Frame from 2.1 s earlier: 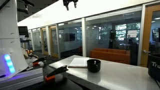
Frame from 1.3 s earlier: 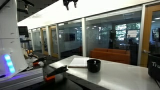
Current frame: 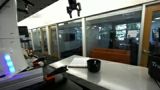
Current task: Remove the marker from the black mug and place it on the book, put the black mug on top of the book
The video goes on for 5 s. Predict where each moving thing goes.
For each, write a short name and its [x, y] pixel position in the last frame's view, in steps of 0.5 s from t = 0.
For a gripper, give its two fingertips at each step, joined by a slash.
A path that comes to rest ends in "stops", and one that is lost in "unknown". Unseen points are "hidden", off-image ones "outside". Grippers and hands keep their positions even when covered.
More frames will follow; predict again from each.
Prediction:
gripper: [79, 16]/[72, 18] [82, 20]/[74, 22] [86, 26]/[79, 28] [89, 30]/[81, 31] [91, 38]/[83, 39] [93, 41]/[86, 42] [94, 41]/[86, 42] [93, 43]/[85, 44] [90, 51]/[83, 51] [95, 54]/[87, 53] [100, 58]/[91, 57]

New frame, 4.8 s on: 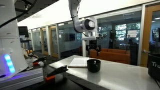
gripper: [98, 56]/[90, 55] [101, 58]/[92, 57] [102, 57]/[93, 56] [102, 57]/[93, 57] [102, 57]/[93, 57] [102, 57]/[93, 57] [102, 58]/[93, 57] [101, 60]/[92, 60] [98, 60]/[89, 59] [97, 62]/[89, 61] [100, 60]/[91, 59]

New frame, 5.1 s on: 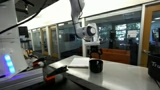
black and white marker: [97, 63] [97, 63] [97, 63] [97, 63] [97, 63] [97, 63] [97, 63] [96, 63] [95, 64] [95, 63] [95, 59]
gripper: [100, 59]/[91, 59] [101, 56]/[92, 56] [103, 54]/[94, 54] [100, 56]/[92, 56] [98, 59]/[92, 59] [98, 63]/[91, 63] [99, 63]/[93, 63] [98, 68]/[93, 68] [96, 71]/[94, 70] [97, 68]/[95, 68] [98, 62]/[96, 62]

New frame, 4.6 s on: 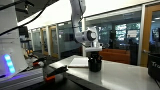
black and white marker: [95, 62] [95, 58] [95, 54] [88, 55] [81, 57] [78, 63] [80, 66] [82, 66] stops
gripper: [97, 67]/[95, 67] [98, 61]/[96, 61] [96, 55]/[95, 55] [89, 54]/[87, 55] [82, 58]/[80, 58] [79, 64]/[78, 64] [81, 68]/[79, 68] [83, 67]/[81, 67] [86, 67]/[80, 67] [88, 58]/[80, 59] [93, 51]/[85, 52]

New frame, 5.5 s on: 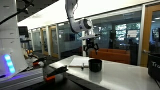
black mug: [95, 65] [95, 65] [95, 65] [96, 66] [97, 67] [98, 66] [97, 57] [93, 53] [86, 53] [79, 54] [76, 56]
gripper: [96, 54]/[88, 55] [95, 59]/[86, 60] [94, 64]/[85, 64] [93, 66]/[86, 66] [91, 67]/[89, 67] [91, 66]/[91, 66] [92, 57]/[91, 57] [88, 53]/[87, 53] [80, 53]/[80, 53] [74, 55]/[73, 55] [69, 56]/[69, 56]

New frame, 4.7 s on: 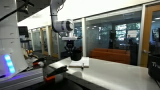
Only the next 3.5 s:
black mug: [76, 55] [76, 57] [76, 58] [76, 59] stops
gripper: [71, 55]/[70, 55] [69, 57]/[69, 57] [70, 59]/[70, 59] [71, 58]/[70, 58] [72, 60]/[72, 60] [74, 60]/[70, 60] [76, 57]/[69, 58] [80, 50]/[73, 51]

